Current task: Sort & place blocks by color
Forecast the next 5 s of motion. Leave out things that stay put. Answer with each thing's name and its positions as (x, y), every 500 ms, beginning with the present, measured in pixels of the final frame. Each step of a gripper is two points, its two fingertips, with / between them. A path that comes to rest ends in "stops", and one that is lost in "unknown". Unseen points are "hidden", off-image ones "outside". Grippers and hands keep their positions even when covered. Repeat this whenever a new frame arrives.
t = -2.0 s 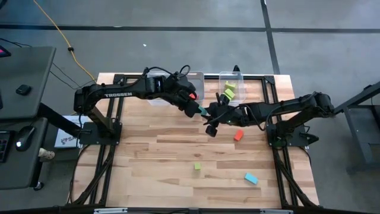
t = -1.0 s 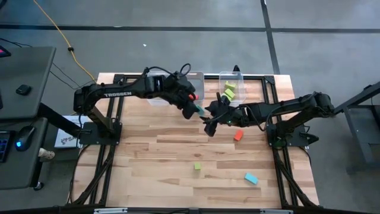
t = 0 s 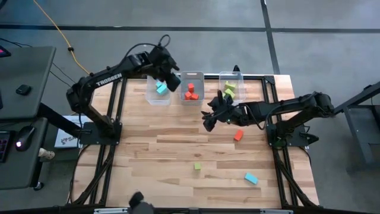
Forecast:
blue block: (176, 77) hidden hidden hidden hidden hidden hidden hidden hidden (151, 93) (151, 93)
robot's left gripper: (177, 80)/(178, 80) (161, 65)/(161, 66) (155, 74)/(155, 74) (153, 79)/(154, 79) (154, 83)/(155, 83) (149, 83)/(150, 83) (150, 82)/(151, 83) (151, 82)/(151, 82) (150, 81)/(153, 83) (149, 75)/(152, 76) (156, 63)/(159, 65)
robot's right gripper: (201, 111)/(207, 104) (204, 98)/(210, 91) (205, 92)/(211, 86) (206, 91)/(212, 85) (206, 91)/(212, 85) (206, 91)/(212, 85) (207, 89)/(213, 83) (207, 90)/(213, 83) (207, 90)/(213, 84) (208, 103)/(214, 99) (218, 117)/(226, 117)

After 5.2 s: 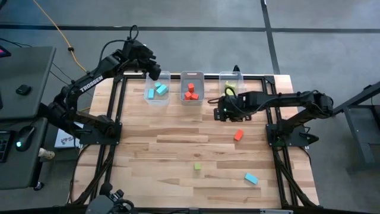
robot's left gripper: (157, 63)/(159, 65) (158, 65)/(161, 67) (159, 66)/(161, 68) (165, 72)/(168, 75) (171, 79)/(173, 82) (171, 82)/(172, 85) (170, 83)/(171, 86) stops
robot's right gripper: (221, 119)/(229, 119) (228, 129)/(236, 128) (234, 153)/(241, 149) (245, 170)/(250, 163) (242, 151)/(250, 147) (234, 137)/(243, 139) (235, 132)/(244, 135) (235, 136)/(243, 140) (234, 136)/(241, 140) (235, 141)/(244, 142) (237, 136)/(245, 134)

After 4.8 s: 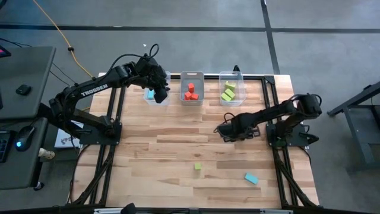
red block: hidden (239, 134) (239, 134) (239, 134) (236, 134) hidden (198, 78) (197, 68) (194, 78) (195, 85) (194, 87)
robot's right gripper: (236, 139)/(245, 138) (236, 134)/(243, 131) (235, 136)/(242, 132) (236, 137)/(241, 135) (225, 134)/(229, 132) (205, 113)/(208, 112) (195, 84)/(198, 83) (195, 72)/(197, 70) (191, 82)/(194, 80) (193, 90)/(195, 89) (191, 88)/(194, 87)

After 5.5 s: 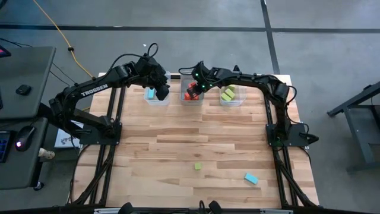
robot's left gripper: (167, 83)/(169, 86) (167, 83)/(169, 86) (167, 83)/(169, 86) (167, 83)/(169, 86) (167, 84)/(169, 87) (163, 87)/(165, 90) (158, 92)/(160, 95) (155, 95)/(157, 98) (155, 95)/(157, 98) (157, 98)/(158, 101) (157, 99)/(159, 102)
robot's right gripper: (194, 91)/(196, 89) (194, 95)/(196, 94) (193, 95)/(196, 93) (193, 95)/(197, 93) (191, 90)/(194, 87) (196, 97)/(199, 93) (196, 117)/(199, 113) (195, 137)/(200, 133) (194, 152)/(202, 148) (193, 159)/(202, 156) (194, 166)/(203, 163)

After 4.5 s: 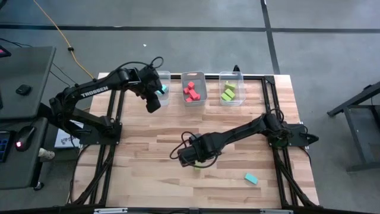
robot's right gripper: (193, 159)/(202, 156) (194, 166)/(203, 163) (194, 167)/(202, 164) (193, 167)/(202, 165) (195, 166)/(199, 165) (194, 151)/(198, 149) (197, 118)/(200, 116) (210, 83)/(213, 80) (218, 70)/(221, 67) (221, 75)/(224, 73) (225, 85)/(227, 83)

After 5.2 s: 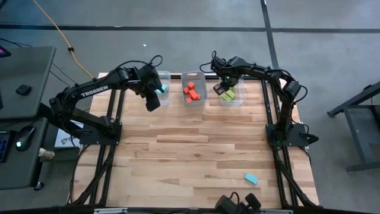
robot's right gripper: (226, 88)/(229, 86) (227, 93)/(230, 91) (227, 93)/(231, 90) (227, 90)/(232, 87) (228, 88)/(232, 85) (225, 104)/(229, 101) (226, 122)/(230, 117) (226, 135)/(231, 129) (230, 132)/(234, 127) (243, 128)/(248, 123) (250, 142)/(254, 137)

